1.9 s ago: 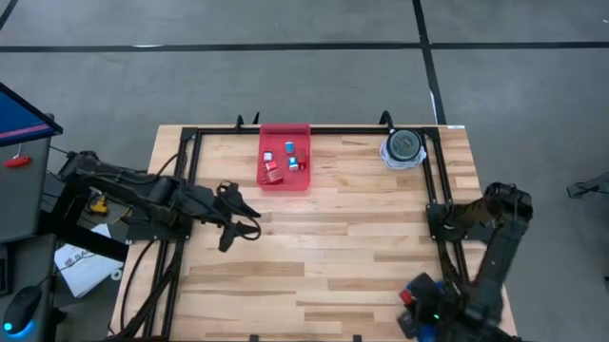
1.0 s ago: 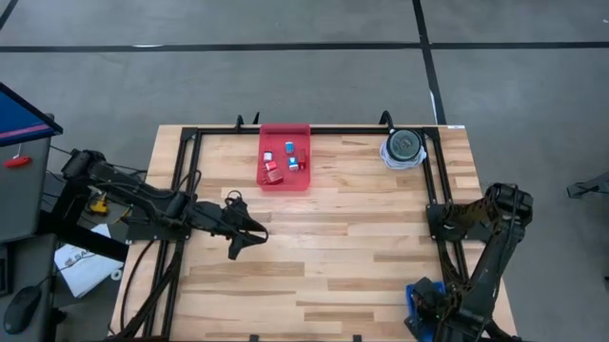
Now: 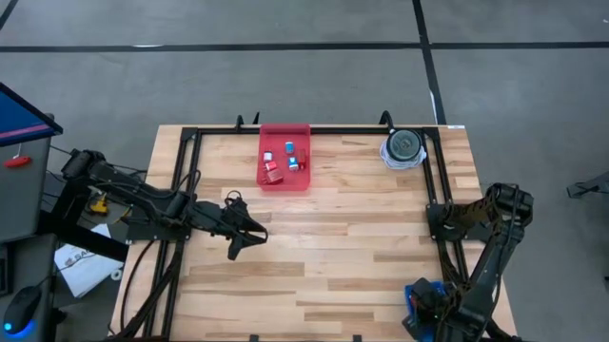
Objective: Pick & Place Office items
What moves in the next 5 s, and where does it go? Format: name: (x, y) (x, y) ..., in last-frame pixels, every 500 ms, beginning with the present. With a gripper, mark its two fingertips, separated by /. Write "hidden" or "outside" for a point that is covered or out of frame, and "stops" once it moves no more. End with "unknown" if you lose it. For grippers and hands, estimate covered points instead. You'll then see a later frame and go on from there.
robot's left gripper: (266, 231)/(267, 241) (267, 227)/(267, 237) (264, 203)/(264, 204) (254, 201)/(254, 201) (244, 205)/(244, 205) stops
robot's right gripper: (414, 311)/(419, 307) (407, 303)/(413, 298) (399, 285)/(404, 279) (388, 277)/(393, 272) (385, 277)/(391, 273) (381, 272)/(387, 267) (386, 269)/(392, 265) (409, 275)/(412, 274) (424, 285)/(425, 284) (414, 274)/(416, 272) (405, 288)/(407, 286)

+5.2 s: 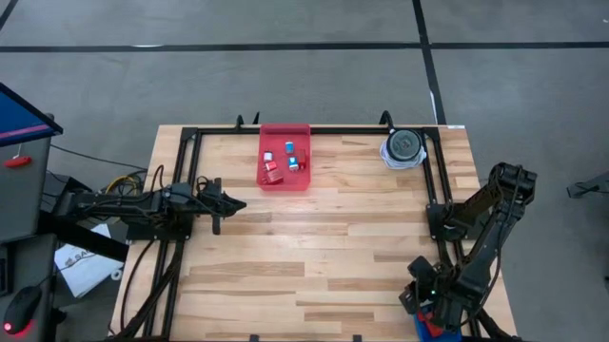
robot's right gripper: (407, 289)/(409, 288) (414, 280)/(416, 279) (393, 272)/(394, 270) (359, 264)/(359, 261) (340, 238)/(339, 235) (372, 225)/(371, 223) (381, 218)/(380, 216) (383, 211)/(383, 209) stops

